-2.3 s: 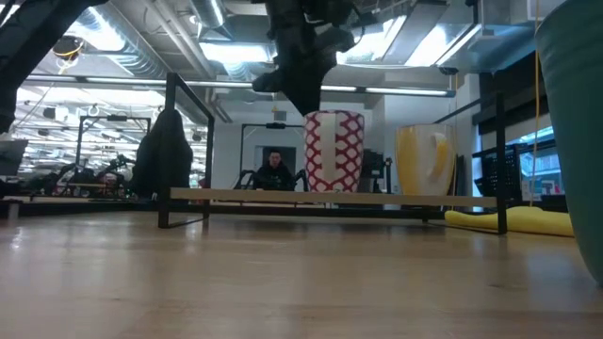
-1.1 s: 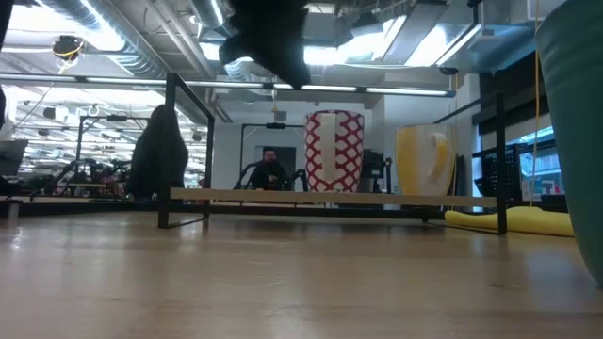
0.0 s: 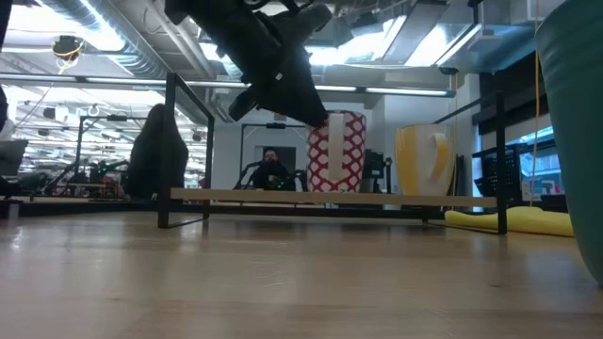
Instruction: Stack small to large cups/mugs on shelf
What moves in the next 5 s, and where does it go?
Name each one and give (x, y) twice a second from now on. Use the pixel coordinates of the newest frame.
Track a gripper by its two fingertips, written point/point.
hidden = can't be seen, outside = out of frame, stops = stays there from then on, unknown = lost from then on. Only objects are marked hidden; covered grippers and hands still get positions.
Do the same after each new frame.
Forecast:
red and white patterned mug: (336, 152) (339, 152) (340, 154) (341, 154) (343, 154) (346, 155) (353, 155) (360, 155) (364, 155) (368, 155) (369, 155)
robot's left gripper: (315, 126)/(320, 121) (329, 151)/(335, 146) (328, 154)/(333, 151) (323, 156)/(328, 152) (296, 166)/(301, 165) (308, 159)/(313, 157) (319, 152)/(323, 149) (322, 150)/(327, 147) (324, 151)/(328, 148) (319, 157)/(323, 155) (303, 77)/(307, 71)

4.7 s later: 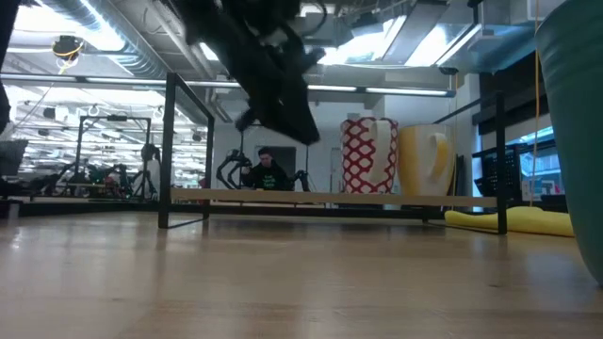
green plastic cup: (584, 132) (584, 132) (584, 132) (584, 132) (584, 132) (570, 124) (552, 115) (421, 70) (331, 61) (302, 106) (300, 122)
robot's left gripper: (310, 145)/(315, 142) (288, 24)/(292, 15) outside outside outside outside outside outside outside outside outside
robot's right gripper: outside/(470, 6) outside outside outside/(588, 6) outside/(576, 59) outside/(576, 106) (535, 77)/(534, 79) (390, 21)/(390, 21) (340, 58)/(340, 58) (306, 88)/(306, 88) (316, 109)/(316, 109)

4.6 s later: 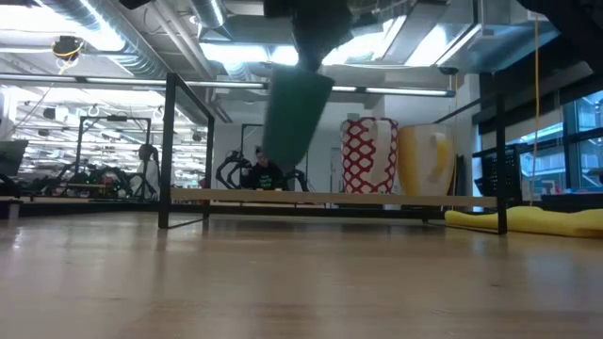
green plastic cup: (296, 115) (301, 124) (307, 132) (312, 138) (313, 141) (309, 145) (309, 143) (305, 138) (303, 141) (305, 144) (307, 144)
robot's right gripper: (297, 90)/(297, 90) (316, 109)/(316, 109) (317, 115)/(318, 115) (326, 121)/(327, 121) (327, 121)/(329, 122) (312, 117)/(320, 121) (315, 118)/(319, 120) (316, 119)/(317, 119) (315, 119)/(317, 120) (316, 119)/(319, 121) (318, 119)/(323, 122)

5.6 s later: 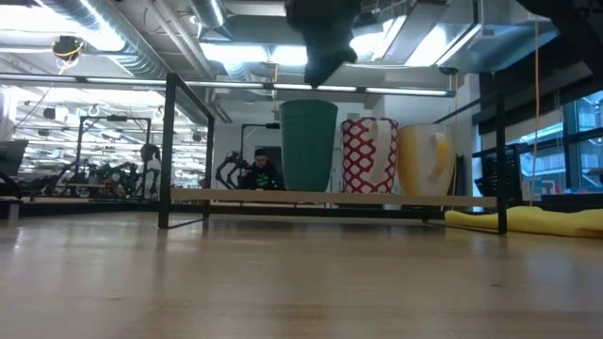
robot's right gripper: (310, 91)/(318, 95) outside outside outside outside outside outside outside outside outside outside

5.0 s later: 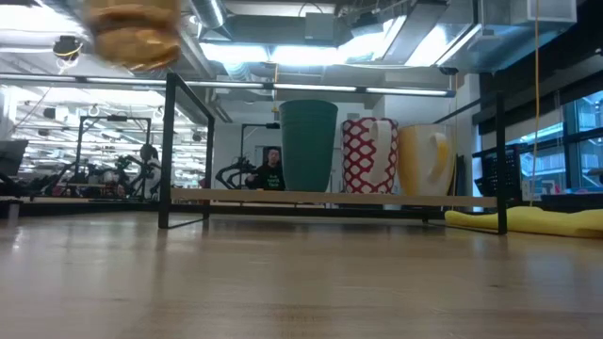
tall amber textured tumbler: (134, 19) (231, 53) (235, 119) (239, 122) (241, 126) (236, 125) stops
robot's left gripper: outside (217, 16)/(217, 16) (232, 81)/(232, 81) (239, 87)/(239, 87) (239, 89)/(239, 88) (235, 86)/(235, 85) (235, 86)/(235, 85) (228, 82)/(228, 81) (228, 79)/(228, 78) outside outside

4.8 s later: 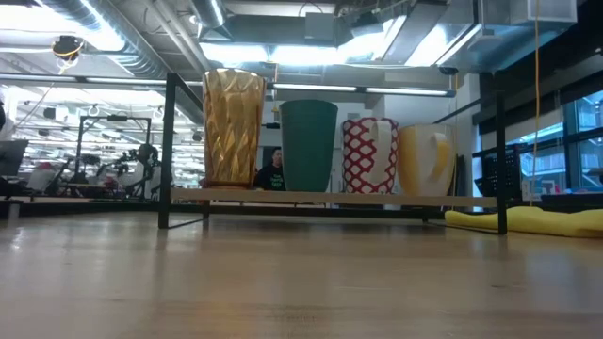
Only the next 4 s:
robot's left gripper: outside outside outside outside (129, 82)/(129, 79) (106, 105)/(106, 102) stops
robot's right gripper: outside outside outside outside outside outside/(581, 10) outside/(581, 22) stops

